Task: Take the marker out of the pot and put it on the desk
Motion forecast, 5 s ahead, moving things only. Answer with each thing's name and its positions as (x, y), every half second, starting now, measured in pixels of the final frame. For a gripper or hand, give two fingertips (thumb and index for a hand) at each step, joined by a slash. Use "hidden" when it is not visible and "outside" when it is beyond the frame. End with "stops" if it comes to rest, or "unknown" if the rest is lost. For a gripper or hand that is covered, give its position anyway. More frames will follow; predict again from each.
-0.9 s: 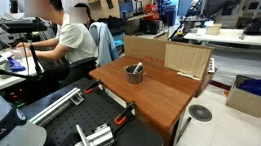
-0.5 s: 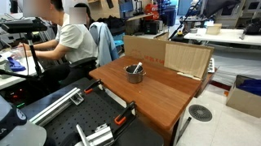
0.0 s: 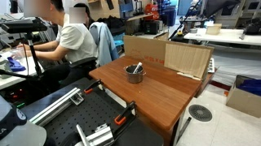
white marker with black cap: (136, 70) (136, 70) (136, 70) (136, 70) (136, 70) (136, 70) (136, 70) (136, 70) (136, 71) (139, 68) (144, 69)
human hand on the right: (20, 47)/(17, 47) (20, 47)/(17, 47) (20, 47)/(17, 47) (20, 47)/(17, 47) (20, 47)/(17, 47) (20, 47)/(17, 47) (19, 47)/(15, 47) (17, 48)/(13, 47) stops
gripper: (128, 3)/(113, 9) (130, 30)/(117, 29) (132, 49)/(120, 45) (135, 58)/(123, 53) (139, 65)/(127, 59) (141, 69)/(129, 63) (143, 70)/(133, 65) (139, 70)/(136, 68) (139, 70)/(136, 68) (144, 67)/(142, 66) (151, 58)/(148, 56)

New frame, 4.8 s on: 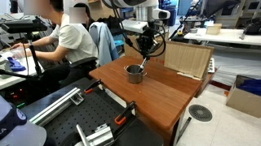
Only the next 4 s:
white marker with black cap: (142, 65) (146, 75) (150, 85) (156, 90) (163, 92) (165, 91) stops
gripper: (148, 60)/(145, 59) (155, 64)/(152, 62) (155, 80)/(153, 78) (162, 90)/(159, 87) (168, 93)/(165, 91) (171, 94)/(166, 89) (175, 96)/(164, 85) (177, 90)/(166, 80) (175, 62)/(163, 55)

